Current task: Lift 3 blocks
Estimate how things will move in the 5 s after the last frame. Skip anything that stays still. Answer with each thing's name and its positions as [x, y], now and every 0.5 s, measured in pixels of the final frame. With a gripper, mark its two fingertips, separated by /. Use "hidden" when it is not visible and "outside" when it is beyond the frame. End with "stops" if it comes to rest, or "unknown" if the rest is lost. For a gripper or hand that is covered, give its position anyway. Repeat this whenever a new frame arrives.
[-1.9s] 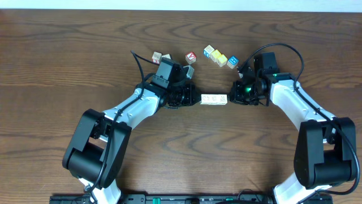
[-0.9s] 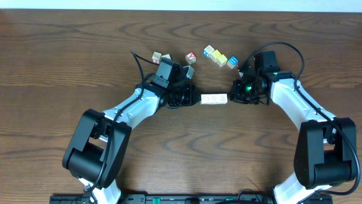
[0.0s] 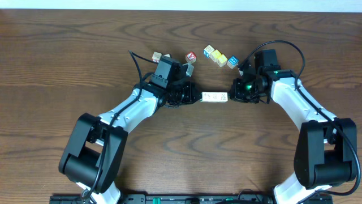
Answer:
white wooden letter block: [223, 97] [225, 96] [225, 94] [225, 93] [225, 92] [226, 92] stops
robot's right gripper: [226, 95]/[226, 95] [228, 94]/[228, 94] [227, 92]/[227, 92] [228, 92]/[228, 92] [229, 90]/[229, 90] stops

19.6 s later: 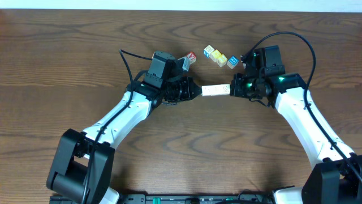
white wooden letter block: [216, 90] [216, 90] [215, 90] [213, 91] [213, 91] [213, 92] [212, 93] [212, 94] stops
white wooden letter block: [225, 90] [225, 90] [224, 90] [223, 91] [222, 92] [222, 92] [221, 94] [221, 94] stops
robot's right gripper: [229, 87]/[229, 87] [229, 87]/[229, 87] [227, 88]/[227, 88] [227, 88]/[227, 88] [226, 90]/[226, 90] [226, 90]/[226, 90] [224, 92]/[224, 92] [225, 91]/[225, 91] [224, 91]/[224, 91] [223, 95]/[223, 95] [223, 95]/[223, 95]

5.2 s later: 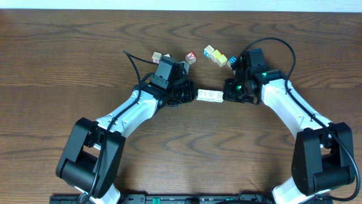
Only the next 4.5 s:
white wooden letter block: [201, 95] [201, 95] [201, 97] [201, 98] [201, 100] [201, 100] [200, 101] [200, 101] [199, 102] [199, 104]
white wooden letter block: [210, 96] [210, 96] [210, 97] [210, 99] [209, 100] [209, 101] [208, 101] [208, 101] [207, 102] [207, 104]
white wooden letter block: [219, 96] [219, 96] [219, 98] [218, 99] [218, 101] [217, 101] [216, 102] [216, 102] [216, 103] [215, 104]
robot's left gripper: [197, 93]/[198, 93] [197, 93]/[198, 93] [196, 97]/[197, 97] [196, 100]/[197, 100] [196, 99]/[197, 99] [196, 99]/[197, 99] [196, 100]/[197, 100] [195, 101]/[196, 101] stops
robot's right gripper: [223, 95]/[223, 95] [223, 95]/[223, 95] [223, 94]/[223, 94] [221, 92]/[221, 92] [222, 99]/[222, 99] [221, 100]/[221, 100] [220, 101]/[220, 101] [220, 101]/[220, 101] [221, 102]/[221, 102] [220, 106]/[221, 106]

